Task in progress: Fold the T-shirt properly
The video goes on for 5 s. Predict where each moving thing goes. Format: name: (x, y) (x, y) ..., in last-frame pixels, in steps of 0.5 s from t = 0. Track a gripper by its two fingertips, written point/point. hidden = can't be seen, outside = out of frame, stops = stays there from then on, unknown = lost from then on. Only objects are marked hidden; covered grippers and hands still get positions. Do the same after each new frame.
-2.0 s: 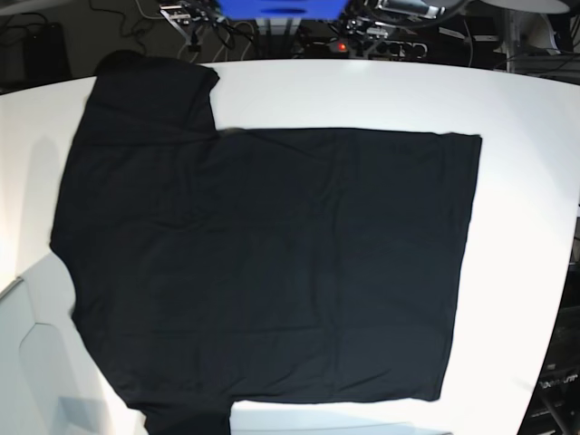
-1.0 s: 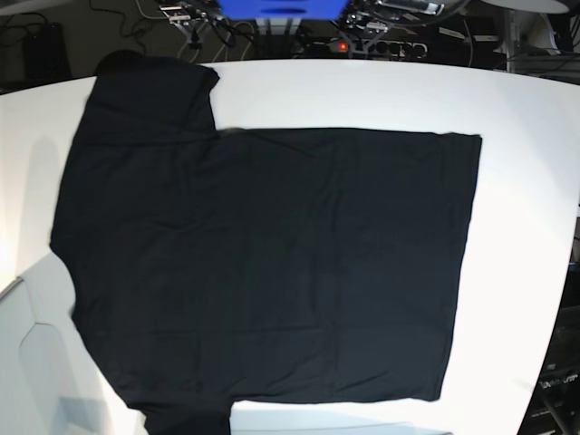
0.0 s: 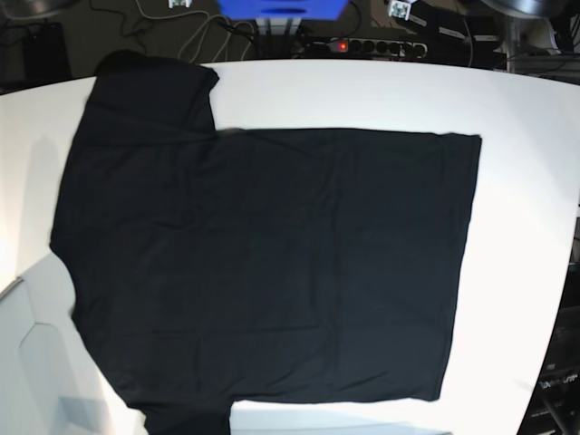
black T-shirt: (256, 253) (256, 253) (256, 253) (256, 253) (256, 253) (256, 253) (256, 253) (256, 253) (256, 253) (257, 253) (261, 267)
robot's left gripper: outside (433, 20)/(433, 20) (502, 103)/(475, 106) (503, 132)/(475, 140) (485, 143)/(459, 150) (472, 146)/(471, 146) (471, 139)/(470, 139) (471, 139)/(470, 139) (471, 138)/(470, 139) (485, 143)/(484, 143) (495, 179)/(494, 179)
robot's right gripper: outside (160, 5)/(159, 5) (138, 68)/(119, 69) (134, 97)/(108, 98) (134, 96)/(109, 97) (125, 98)/(99, 98) (106, 127)/(82, 127) (104, 108)/(80, 108) (102, 114)/(95, 114) (89, 133)/(87, 133) (80, 176)/(79, 176)

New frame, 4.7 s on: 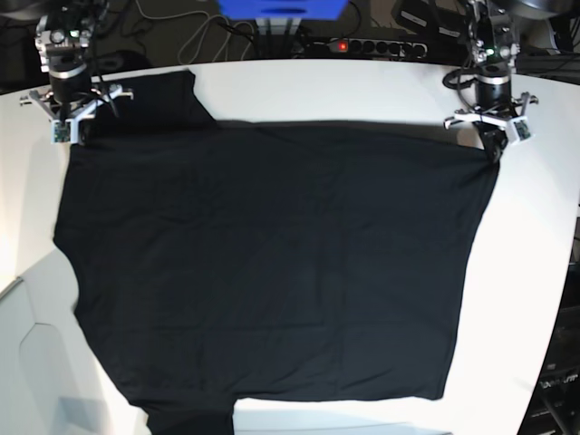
black T-shirt: (258, 253) (262, 277) (266, 297) (267, 307) stops
robot's left gripper: (491, 154)/(490, 154) (498, 203)/(497, 204) (498, 273)/(497, 274) (493, 277)/(493, 277) (493, 281)/(492, 281) (482, 298)/(481, 298) (475, 316)/(474, 316) (493, 313)/(471, 325) (500, 253)/(475, 268) (484, 245)/(459, 259) (470, 248)/(464, 251)
robot's right gripper: (85, 141)/(84, 141) (74, 212)/(72, 212) (83, 283)/(82, 283) (102, 322)/(101, 322) (106, 331)/(104, 331) (98, 325)/(96, 325) (97, 324)/(95, 324) (103, 324)/(89, 324) (104, 307)/(81, 308) (101, 283)/(77, 285) (69, 264)/(46, 263)

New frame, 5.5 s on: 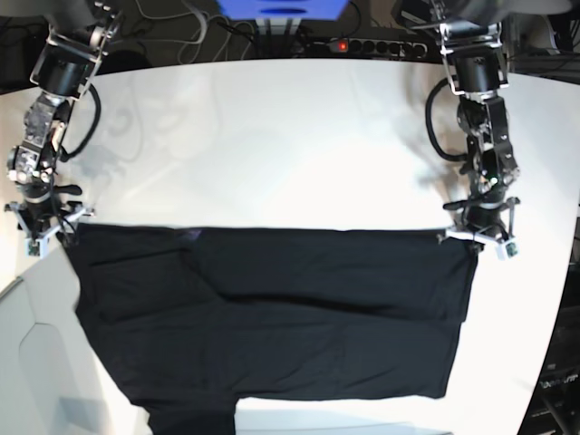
black T-shirt: (266, 310) (269, 307) (271, 306) (270, 313) (270, 321) (271, 300) (271, 278) (272, 233) (271, 200) (272, 191) (272, 189)
robot's left gripper: (472, 253)/(471, 254) (478, 239)/(476, 240) (480, 239)/(478, 240) (480, 239)/(478, 240) (501, 279)/(499, 279) (505, 295)/(504, 296) (507, 220)/(505, 221) (507, 150)/(505, 151) (502, 118)/(500, 118) (499, 106)/(498, 107) (504, 113)/(491, 117)
robot's right gripper: (72, 245)/(51, 243) (72, 244)/(51, 243) (77, 242)/(56, 239) (71, 234)/(67, 234) (52, 273)/(48, 273) (47, 303)/(43, 303) (49, 222)/(45, 223) (61, 161)/(57, 162) (56, 129)/(52, 129) (63, 114)/(59, 114) (67, 130)/(45, 135)

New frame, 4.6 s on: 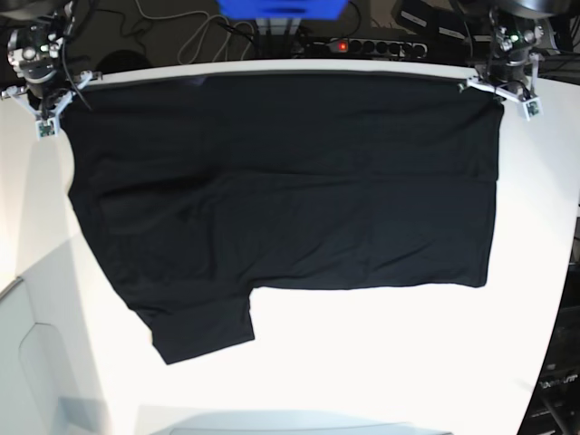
black T-shirt: (272, 189) (272, 189) (272, 189) (272, 189) (272, 189) (272, 189) (272, 190) (272, 188) (275, 177) (278, 162) (278, 150)
robot's left gripper: (496, 101)/(494, 102) (510, 119)/(489, 125) (550, 187)/(527, 201) (537, 246)/(513, 262) (511, 269)/(486, 283) (496, 265)/(473, 277) (483, 272)/(482, 273) (489, 286)/(488, 287) (503, 264)/(502, 264) (499, 220)/(498, 220) (522, 208)/(521, 209)
robot's right gripper: (63, 114)/(59, 115) (66, 135)/(43, 140) (92, 248)/(68, 252) (126, 303)/(107, 303) (137, 288)/(117, 289) (133, 287)/(131, 287) (133, 287)/(131, 287) (125, 300)/(122, 301) (110, 275)/(107, 276) (109, 239)/(106, 240) (105, 212)/(102, 213)

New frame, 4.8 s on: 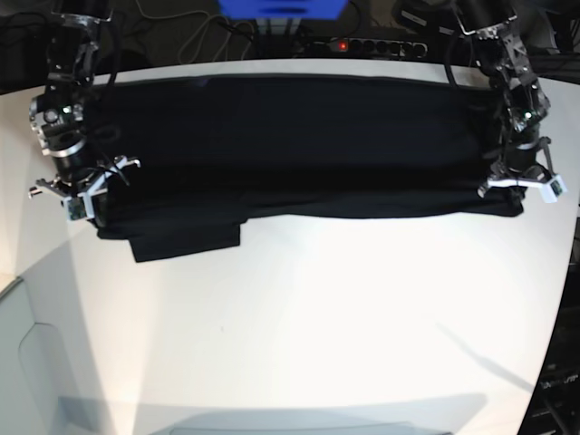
black T-shirt: (279, 151) (276, 149) (273, 147) (270, 145) (270, 145) stops
robot's left gripper: (514, 203)/(513, 204) (520, 193)/(519, 193) (511, 164)/(510, 165) (502, 142)/(500, 143) (501, 148)/(500, 149) (509, 141)/(491, 153) (514, 146)/(492, 160) (517, 154)/(495, 168) stops
robot's right gripper: (103, 224)/(100, 225) (107, 197)/(104, 198) (108, 188)/(106, 189) (108, 189)/(105, 190) (109, 186)/(106, 187) (109, 186)/(85, 196) (133, 211)/(109, 220) (123, 199)/(122, 199) (125, 185)/(123, 185) (96, 172)/(94, 172) (129, 165)/(127, 166)

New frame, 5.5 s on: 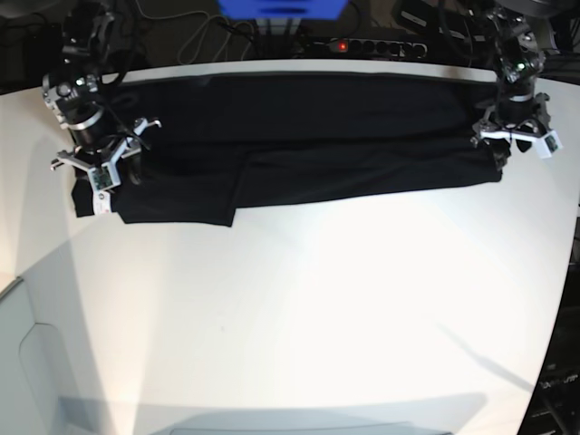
black T-shirt: (272, 140) (272, 140) (270, 138) (269, 136) (268, 134) (268, 135) (268, 135) (273, 137) (286, 147) (281, 144) (275, 140)
robot's left gripper: (520, 153)/(498, 166) (527, 153)/(505, 167) (527, 155)/(505, 169) (528, 162)/(506, 176) (509, 149)/(485, 161) (495, 153)/(470, 163) (479, 162)/(474, 163) (503, 203)/(503, 203) (524, 247)/(524, 247) (507, 225)/(506, 225) (513, 175)/(513, 175)
robot's right gripper: (139, 180)/(118, 188) (130, 178)/(128, 178) (115, 161)/(113, 162) (116, 136)/(114, 137) (99, 145)/(97, 145) (106, 143)/(104, 143) (106, 141)/(104, 142) (105, 149)/(103, 149) (103, 161)/(101, 162) (104, 159)/(102, 159) (105, 154)/(103, 154)

